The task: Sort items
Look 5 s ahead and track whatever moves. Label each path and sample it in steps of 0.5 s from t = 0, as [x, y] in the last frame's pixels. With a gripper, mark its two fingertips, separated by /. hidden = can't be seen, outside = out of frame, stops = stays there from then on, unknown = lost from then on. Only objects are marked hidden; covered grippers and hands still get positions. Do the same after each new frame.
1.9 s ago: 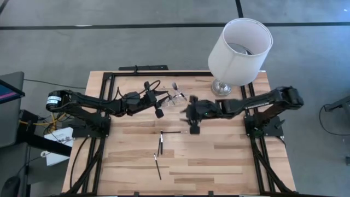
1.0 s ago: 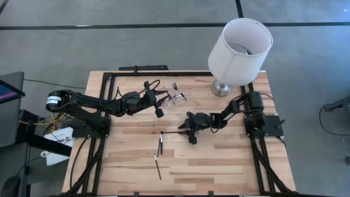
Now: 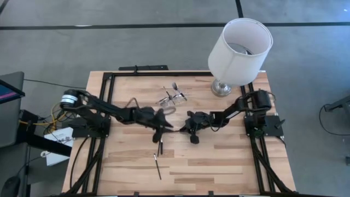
slim black makeup brush: [174, 131] [174, 129] [174, 129] [174, 129] [174, 128] [174, 127] [173, 125] [169, 117] [165, 110] stops
robot's left gripper: [173, 127]/[173, 130] [176, 127]/[176, 132] [176, 128]/[176, 131] [176, 128]/[176, 130] [176, 128]/[176, 131] [176, 129]/[176, 129] [176, 127]/[176, 127] [174, 109]/[174, 110] [166, 110]/[166, 111] stops
robot's right gripper: [180, 131]/[180, 131] [180, 129]/[180, 129] [180, 129]/[180, 129] [179, 129]/[179, 129] [179, 128]/[179, 128] [179, 128]/[178, 128] [179, 126]/[179, 124] [187, 110]/[188, 105] [177, 113]/[177, 107] [168, 114]/[167, 106] [168, 111]/[168, 111]

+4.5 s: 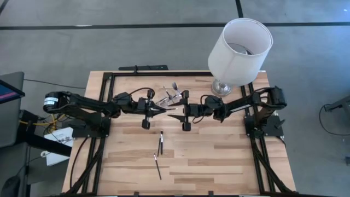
slim black makeup brush: [165, 110] [165, 109] [168, 106] [181, 94] [181, 95] stops
robot's left gripper: [166, 110]/[166, 111] [166, 111]/[166, 111] [166, 102]/[167, 106] [165, 97]/[166, 101] [165, 97]/[166, 101] [164, 108]/[165, 111] [162, 120]/[162, 123] [154, 114]/[155, 117] [160, 130]/[161, 133] stops
robot's right gripper: [168, 114]/[167, 106] [168, 111]/[168, 111] [169, 104]/[169, 103] [184, 88]/[184, 88] [181, 89]/[183, 88] [179, 94]/[180, 92] [171, 117]/[172, 113] [162, 139]/[160, 131] [176, 128]/[176, 121] [183, 124]/[184, 118] [183, 126]/[183, 120]

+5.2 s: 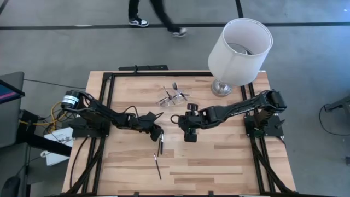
thick black makeup brush with silver ferrule: [162, 143] [161, 143] [160, 143] [160, 143] [160, 143] [160, 143] [160, 140] [161, 132] [163, 126] [165, 120] [166, 118]
thin black makeup brush with pale tip: [159, 146] [159, 146] [159, 146] [159, 146] [159, 146] [159, 146] hidden [133, 125] [128, 123] [122, 120] [120, 119]
robot's left gripper: [161, 128]/[163, 131] [163, 130]/[164, 132] [164, 129]/[165, 130] [160, 134]/[160, 137] [158, 142]/[159, 144] [160, 139]/[162, 142] [162, 140]/[163, 141] [164, 122]/[165, 124] [166, 109]/[167, 111] [170, 115]/[170, 117] [169, 120]/[169, 122]
robot's right gripper: [183, 126]/[183, 120] [183, 125]/[183, 119] [183, 126]/[183, 119] [183, 125]/[183, 120] [180, 125]/[180, 120] [178, 125]/[178, 120] [178, 125]/[178, 120] [182, 119]/[182, 114] [181, 117]/[181, 112] [174, 118]/[173, 113] [170, 120]/[169, 117]

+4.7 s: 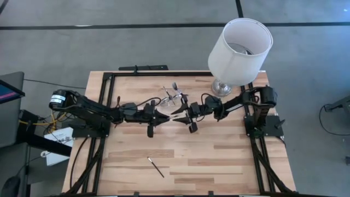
thick black makeup brush with silver ferrule: [166, 118] [166, 119] [164, 113] [174, 95] [174, 96] stops
thin black makeup brush with pale tip: [120, 119] [120, 119] [120, 119] [120, 119] [120, 119] [120, 119] [120, 119] [120, 119] [120, 119] [124, 119] [134, 119]
robot's left gripper: [170, 118]/[170, 119] [170, 120]/[169, 122] [167, 110]/[168, 114] [166, 109]/[167, 113] [165, 108]/[167, 113] [156, 106]/[159, 111] [140, 106]/[144, 108] [128, 111]/[131, 113] [122, 110]/[127, 112] [124, 113]/[126, 114] [140, 113]/[140, 113]
robot's right gripper: [172, 119]/[171, 114] [170, 120]/[170, 119] [169, 110]/[169, 110] [177, 91]/[177, 90] [173, 92]/[174, 91] [170, 95]/[172, 92] [169, 102]/[171, 96] [169, 105]/[171, 99] stops

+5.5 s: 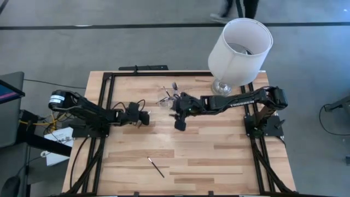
thin black makeup brush with pale tip: [144, 119] [147, 121] [145, 120] [146, 120] [150, 121] [150, 121] [152, 123] [151, 127] [154, 123] [165, 104] [164, 98]
robot's left gripper: [148, 113]/[148, 113] [149, 116]/[150, 117] [147, 118]/[150, 120] [147, 119]/[147, 119] [154, 120]/[154, 120] [155, 119]/[155, 119] [154, 123]/[154, 123] [155, 126]/[155, 127] [155, 127]/[154, 130] [152, 112]/[153, 115] [152, 106]/[153, 109]
robot's right gripper: [170, 115]/[170, 110] [170, 125]/[171, 120] [170, 123]/[171, 118] [170, 121]/[170, 116] [175, 127]/[174, 122] [162, 127]/[161, 122] [157, 126]/[156, 122] [157, 128]/[156, 125] [156, 127]/[156, 126] [171, 94]/[171, 94] [164, 94]/[164, 94]

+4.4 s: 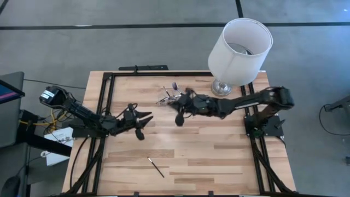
thin black makeup brush with pale tip: [165, 105] [164, 99] [162, 97] stops
long black makeup brush with silver ferrule: [156, 167] [156, 167] [156, 167] [156, 167] [156, 167] [156, 167] [156, 166] [158, 160] [160, 154] [161, 152] [161, 148]
robot's left gripper: [152, 113]/[153, 117] [152, 106]/[153, 109] [152, 107]/[154, 110] [156, 136]/[155, 139] [155, 155]/[154, 159] [152, 162]/[150, 165] [152, 161]/[151, 163] [153, 159]/[153, 159] [156, 154]/[156, 154] [158, 152]/[157, 152] [158, 151]/[158, 153]
robot's right gripper: [167, 104]/[167, 104] [166, 95]/[166, 95] [164, 94]/[165, 92] [160, 98]/[161, 93] [164, 120]/[165, 113] [164, 130]/[165, 124] [163, 135]/[163, 129] [162, 156]/[162, 148] [161, 158]/[161, 149] [160, 153]/[161, 150] [161, 151]/[161, 151]

